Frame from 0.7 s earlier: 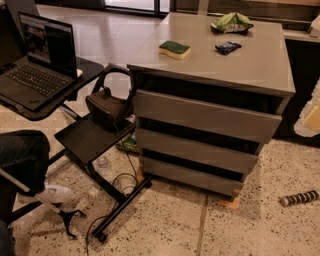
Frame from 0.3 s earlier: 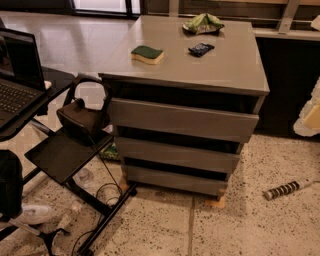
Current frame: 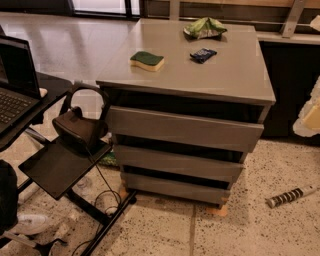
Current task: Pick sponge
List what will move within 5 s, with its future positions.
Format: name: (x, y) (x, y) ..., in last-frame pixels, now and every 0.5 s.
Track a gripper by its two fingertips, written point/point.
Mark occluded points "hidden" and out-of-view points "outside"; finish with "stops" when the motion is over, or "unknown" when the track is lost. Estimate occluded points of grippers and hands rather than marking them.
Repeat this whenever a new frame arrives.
green and yellow sponge: (147, 61) (147, 72) (136, 85) (121, 100) (106, 114) (105, 119) (104, 124) (103, 127) stops
robot gripper: (298, 130)/(311, 24) (298, 130)/(311, 24) (297, 130)/(311, 24) (297, 130)/(311, 24) (297, 130)/(311, 24) (289, 129)/(306, 25) (282, 128)/(301, 26) (257, 126)/(280, 32) (213, 125)/(242, 44) (175, 133)/(212, 57) (155, 139)/(195, 66)

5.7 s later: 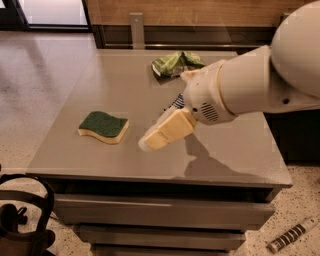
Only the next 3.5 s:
green and yellow sponge: (103, 127) (103, 127) (103, 127) (103, 127) (103, 127) (98, 127) (91, 127) (88, 128)
robot gripper: (142, 146)/(182, 75) (120, 153)/(158, 89) (102, 156)/(139, 95) (93, 156)/(130, 98) (85, 159)/(121, 104) (84, 158)/(115, 109) (85, 149)/(105, 118) (85, 146)/(102, 119)

